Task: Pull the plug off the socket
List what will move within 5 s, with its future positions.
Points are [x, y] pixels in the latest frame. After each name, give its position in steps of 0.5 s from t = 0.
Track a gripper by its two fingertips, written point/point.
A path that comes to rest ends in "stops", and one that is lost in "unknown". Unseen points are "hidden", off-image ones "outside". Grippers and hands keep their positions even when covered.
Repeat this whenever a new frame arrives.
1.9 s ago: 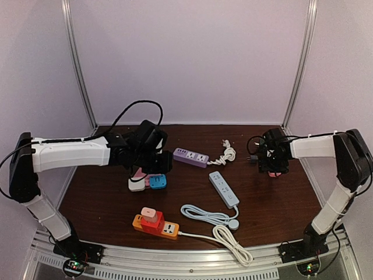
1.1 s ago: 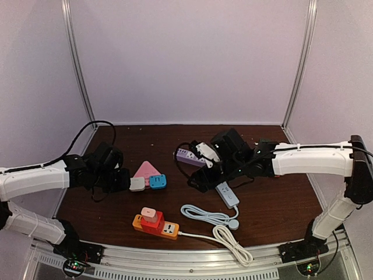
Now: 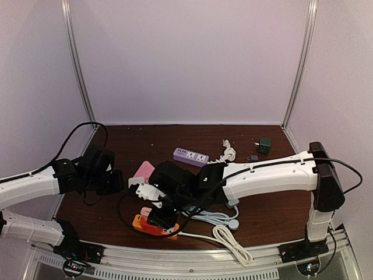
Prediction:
small peach charger plug: [149, 214] [149, 212] [165, 200] [167, 198] [167, 197] [168, 197] [168, 197] [169, 196] [169, 196] stops
red cube adapter: [152, 223] [152, 223] [168, 211] [170, 209] [170, 208] [170, 208] [171, 207] stops
orange power strip: [156, 227] [155, 226] [170, 215] [172, 213] [172, 213] [173, 213] [173, 212] [173, 212] stops
robot's left gripper: [124, 184]/[124, 184] [124, 185]/[124, 185] [134, 186]/[134, 186] [153, 191]/[153, 191] [154, 198]/[154, 198] [161, 200]/[161, 200] [162, 200]/[162, 200] [163, 201]/[163, 201] [165, 203]/[165, 203] stops
robot's right gripper: [148, 224]/[154, 210] [149, 218]/[152, 211] [164, 206]/[168, 200] [166, 204]/[174, 194] [167, 202]/[173, 195] [167, 202]/[172, 196] [168, 202]/[172, 196] [168, 201]/[173, 196] stops

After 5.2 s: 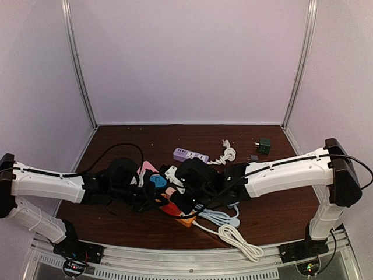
small peach charger plug: [172, 194] [173, 189] [186, 169] [220, 161] [249, 170] [251, 177] [253, 179] [254, 180] [254, 180] hidden hidden
robot's left gripper: [167, 202]/[167, 202] [168, 201]/[168, 201] [168, 199]/[168, 199] [171, 182]/[171, 182] [169, 181]/[169, 181] [168, 181]/[168, 181] [167, 183]/[167, 183] [166, 184]/[166, 184] [155, 187]/[155, 187] [152, 190]/[152, 190] [155, 189]/[155, 189]
robot's right gripper: [171, 200]/[176, 195] [172, 197]/[177, 191] [177, 178]/[183, 173] [232, 161]/[238, 161] [247, 170]/[252, 172] [250, 175]/[255, 179] [252, 174]/[265, 180] [238, 167]/[256, 167] [191, 184]/[211, 172] [168, 205]/[185, 190] [170, 206]/[181, 195]

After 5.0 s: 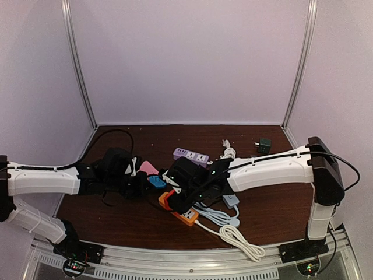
red cube adapter: [175, 201] [175, 201] [175, 201] [175, 201] [175, 201] [176, 191] [192, 171] [231, 170] [253, 183] [256, 191] [261, 195]
robot's left gripper: [155, 189]/[155, 189] [162, 192]/[162, 192] [166, 198]/[166, 198] [169, 197]/[169, 197] [169, 198]/[169, 198] [169, 198]/[169, 198] [169, 198]/[169, 198] [169, 191]/[169, 191] [165, 184]/[165, 184] [163, 182]/[163, 182] [162, 182]/[162, 182]
robot's right gripper: [170, 206]/[181, 195] [170, 206]/[181, 196] [170, 206]/[181, 196] [170, 206]/[181, 196] [170, 205]/[182, 194] [173, 201]/[185, 191] [177, 176]/[191, 167] [233, 164]/[246, 164] [250, 179]/[260, 183] [254, 187]/[262, 193] [256, 191]/[270, 200]

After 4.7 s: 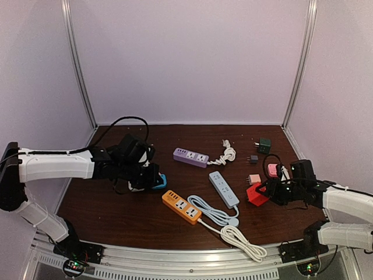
red cube adapter: [258, 194] [263, 195] [269, 196] stops
pink triangular socket: [147, 174] [147, 174] [147, 174] [147, 174] [147, 174] [148, 175] [152, 177] [157, 184] [157, 185] stops
white plug adapter: [137, 184] [137, 184] [137, 184] [137, 184] [137, 184] [137, 183] [138, 181] [142, 178] [142, 178] [143, 178] [145, 175]
blue plug adapter: [157, 181] [157, 181] [157, 181] [157, 181] [157, 181] [157, 182] [155, 189] [149, 193] stops
robot's left gripper: [162, 182]/[162, 182] [161, 182]/[161, 182] [156, 181]/[156, 181] [127, 177]/[134, 175] [120, 196]/[134, 185] [130, 192]/[139, 176] [134, 195]/[142, 178] [136, 186]/[142, 174] [136, 185]/[142, 177] [140, 183]/[145, 176] [141, 177]/[144, 174]
robot's right gripper: [256, 189]/[265, 195] [258, 190]/[274, 198] [260, 179]/[278, 185] [229, 174]/[249, 174] [186, 165]/[205, 160] [157, 169]/[171, 164] [156, 177]/[168, 171] [159, 188]/[171, 183] [150, 167]/[154, 166] [155, 178]/[155, 178] [156, 177]/[156, 177]

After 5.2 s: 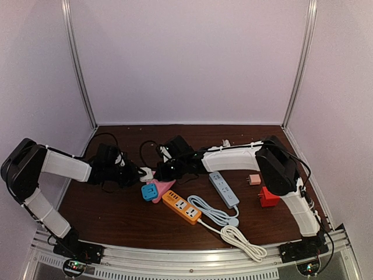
white plug adapter: [146, 174] [148, 172] [147, 173] [146, 175] [146, 175] [147, 175] [146, 176] [146, 176] [146, 172] [141, 167] [124, 168]
robot's left gripper: [142, 178]/[146, 174] [145, 173]/[147, 171] [145, 174]/[146, 172] [144, 176]/[145, 174] [144, 176]/[145, 174] [145, 176]/[146, 174] [144, 177]/[145, 175] [144, 177]/[145, 175] [145, 170]/[145, 168] [143, 170]/[144, 168] [123, 160]/[126, 158]
robot's right gripper: [156, 176]/[156, 176] [156, 176]/[156, 176] [156, 176]/[156, 176] [157, 175]/[157, 175] [158, 176]/[158, 176] [157, 179]/[157, 179] [157, 180]/[157, 180] [157, 180]/[157, 180] [158, 180]/[158, 180] [159, 179]/[159, 179] [164, 177]/[164, 177]

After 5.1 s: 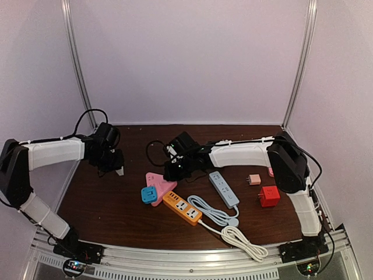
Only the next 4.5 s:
white plug adapter: [119, 169] [112, 173] [112, 174] [115, 175] hidden [115, 175] stops
robot's left gripper: [117, 166]/[120, 165] [111, 171]/[114, 171] [109, 171]/[118, 172] [111, 169]/[127, 168] [128, 193]/[142, 187] [139, 196]/[149, 187] [146, 198]/[149, 193] [148, 196]/[150, 192] stops
robot's right gripper: [165, 177]/[165, 177] [167, 176]/[167, 176] [167, 177]/[167, 177] [165, 179]/[165, 179] [162, 183]/[162, 183] [161, 184]/[161, 184] [160, 185]/[160, 185] [159, 187]/[159, 187] stops

